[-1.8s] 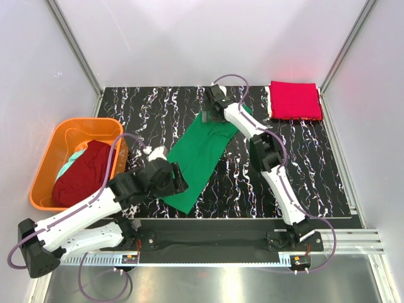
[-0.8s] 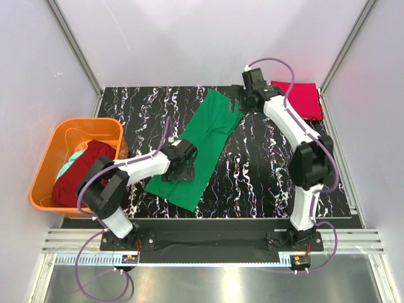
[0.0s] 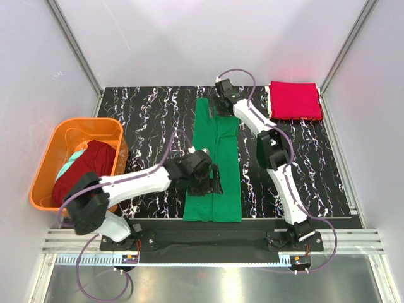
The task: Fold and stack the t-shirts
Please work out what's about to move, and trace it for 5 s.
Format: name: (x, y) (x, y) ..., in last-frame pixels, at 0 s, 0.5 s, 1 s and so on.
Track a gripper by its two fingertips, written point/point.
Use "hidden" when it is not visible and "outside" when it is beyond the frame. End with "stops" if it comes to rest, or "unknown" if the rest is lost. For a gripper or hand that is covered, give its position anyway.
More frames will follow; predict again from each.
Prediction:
green t-shirt: (215, 164) (215, 157) (215, 157) (215, 157) (215, 157) (215, 157) (215, 157) (214, 158) (213, 155) (212, 142) (213, 139)
robot's left gripper: (205, 195)/(222, 192) (182, 171)/(197, 166) (177, 191)/(190, 187) (177, 200)/(186, 197) (186, 201)/(195, 197) (187, 209)/(196, 205) (190, 210)/(198, 206) (192, 211)/(192, 211) (192, 202)/(192, 202) (190, 157)/(190, 157) (191, 150)/(191, 150)
robot's right gripper: (213, 117)/(228, 115) (206, 110)/(221, 111) (222, 90)/(240, 92) (246, 179)/(257, 182) (241, 198)/(249, 202) (236, 201)/(242, 204) (238, 205)/(244, 209) (244, 209)/(244, 209) (240, 195)/(240, 195) (235, 153)/(235, 153) (235, 144)/(235, 144)

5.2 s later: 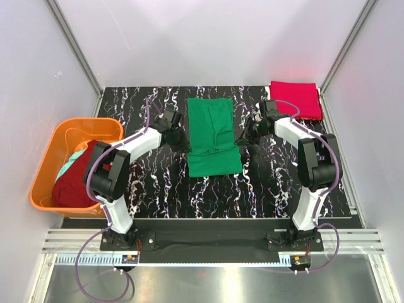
robot's left gripper: (191, 150)/(191, 150) (192, 144)/(192, 144) (181, 141)/(192, 137) (200, 153)/(202, 153) (194, 144)/(202, 142) (182, 143)/(190, 140) (188, 141)/(193, 138) (191, 137)/(191, 137) (191, 126)/(191, 126) (189, 131)/(190, 130) (184, 129)/(191, 126)
robot's right gripper: (236, 144)/(236, 144) (237, 142)/(237, 142) (236, 136)/(244, 140) (222, 150)/(224, 150) (231, 140)/(241, 143) (235, 137)/(244, 140) (236, 138)/(240, 139) (237, 132)/(237, 132) (237, 125)/(237, 125) (234, 127)/(237, 128) (241, 128)/(250, 131)

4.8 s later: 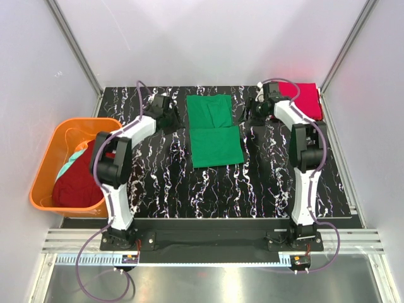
green t-shirt: (213, 132) (213, 132) (212, 135) (212, 137) (212, 137) (212, 137) (212, 137) (211, 147) (209, 170) (205, 185) (205, 176)
robot's left gripper: (177, 131)/(185, 127) (203, 154)/(206, 153) (198, 165)/(205, 163) (181, 182)/(191, 178) (190, 177)/(198, 169) (195, 176)/(200, 168) (195, 175)/(198, 171) (196, 176)/(196, 176) (190, 213)/(190, 213) (188, 231)/(188, 231) (181, 195)/(181, 195)
robot's right gripper: (239, 122)/(249, 125) (234, 149)/(237, 150) (238, 159)/(243, 161) (242, 165)/(254, 170) (239, 161)/(247, 168) (239, 161)/(246, 167) (238, 163)/(245, 169) (242, 170)/(242, 170) (237, 199)/(237, 199) (240, 220)/(240, 220) (233, 192)/(233, 192)

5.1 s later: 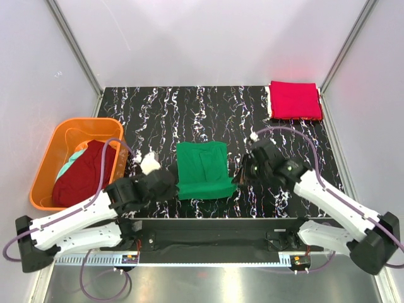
green t-shirt: (204, 171) (204, 167) (201, 160) (201, 160) (201, 160) (201, 160) (196, 163) (222, 151) (269, 114) (285, 101) (287, 96)
robot's left gripper: (177, 189)/(177, 189) (175, 163)/(175, 163) (163, 146)/(176, 139) (163, 148)/(175, 143) (174, 171)/(185, 168) (166, 178)/(179, 174) (163, 175)/(177, 172) (167, 177)/(180, 175) (177, 177)/(190, 176) (182, 180)/(195, 178) (183, 180)/(196, 178)
robot's right gripper: (233, 182)/(233, 182) (228, 154)/(228, 154) (222, 130)/(228, 134) (227, 137)/(239, 141) (216, 146)/(229, 148) (210, 147)/(221, 147) (210, 150)/(210, 150) (233, 135)/(233, 135) (275, 94)/(275, 94) (293, 84)/(293, 84) (299, 77)/(299, 77)

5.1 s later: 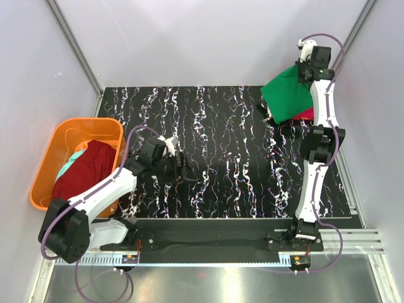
green t-shirt: (288, 95) (294, 94) (296, 95) stops
robot's right gripper: (301, 77)/(301, 77) (312, 80)/(312, 80) (311, 85)/(311, 85) (313, 89)/(313, 89) (313, 88)/(324, 92) (323, 81)/(323, 81) (309, 93)/(309, 93) (313, 95)/(313, 95) (320, 97)/(320, 97) (323, 93)/(323, 93) (300, 87)/(300, 87)

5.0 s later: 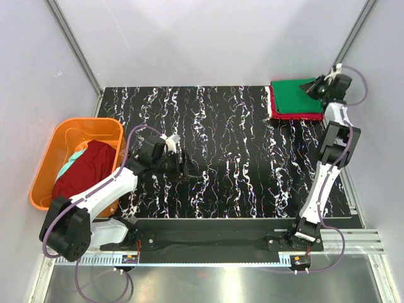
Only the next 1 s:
robot's right gripper: (300, 87)/(300, 87) (293, 100)/(293, 100) (273, 101)/(273, 101)

